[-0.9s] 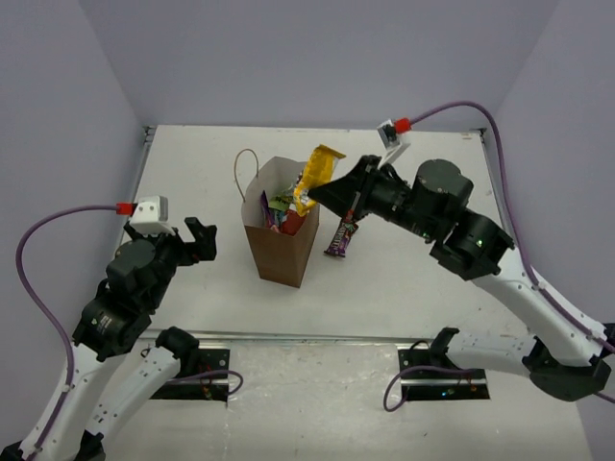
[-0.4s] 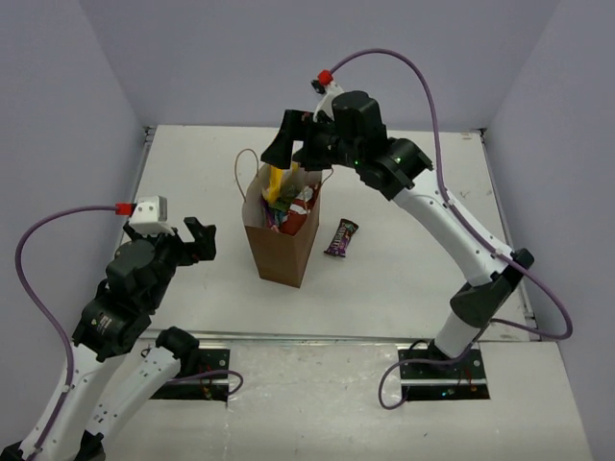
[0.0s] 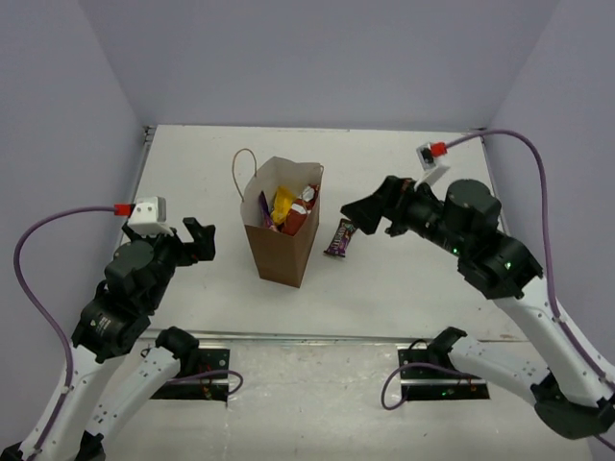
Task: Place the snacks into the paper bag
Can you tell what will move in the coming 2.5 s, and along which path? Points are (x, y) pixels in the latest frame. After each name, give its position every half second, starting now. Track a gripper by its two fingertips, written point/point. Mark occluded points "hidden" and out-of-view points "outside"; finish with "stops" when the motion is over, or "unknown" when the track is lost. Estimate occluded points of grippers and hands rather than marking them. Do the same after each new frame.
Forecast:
purple and brown M&M's packet: (341, 238) (341, 238) (341, 239) (348, 246) (343, 164) (301, 193)
robot's right gripper: (340, 207)/(367, 204) (344, 243)/(369, 255) (332, 236)/(346, 247) (346, 254)/(347, 255) (340, 176)/(340, 176) (278, 157)/(307, 157)

